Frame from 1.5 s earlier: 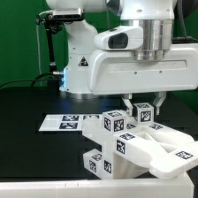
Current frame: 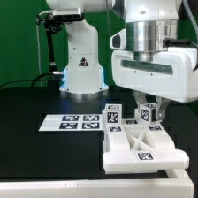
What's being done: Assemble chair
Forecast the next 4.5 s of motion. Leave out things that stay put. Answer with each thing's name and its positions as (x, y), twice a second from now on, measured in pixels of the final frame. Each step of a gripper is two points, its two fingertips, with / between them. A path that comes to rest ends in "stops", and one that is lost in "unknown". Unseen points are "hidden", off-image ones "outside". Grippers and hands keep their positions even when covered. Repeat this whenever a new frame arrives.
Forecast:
white tagged cube nut: (150, 113) (151, 113) (151, 113) (151, 113) (151, 113) (151, 113) (151, 113) (149, 114) (145, 114) (145, 114)
white chair assembly: (140, 142) (140, 142) (140, 142) (140, 142) (140, 142) (139, 142) (136, 142) (126, 140) (118, 139) (118, 139)
gripper: (146, 114)/(157, 118) (141, 112)/(165, 119) (136, 114)/(169, 118) (134, 116)/(170, 115) (135, 117)/(167, 113) (144, 116)/(158, 114) (144, 115)/(159, 115) (142, 115)/(157, 116) (133, 113)/(162, 116) (131, 97)/(167, 99)

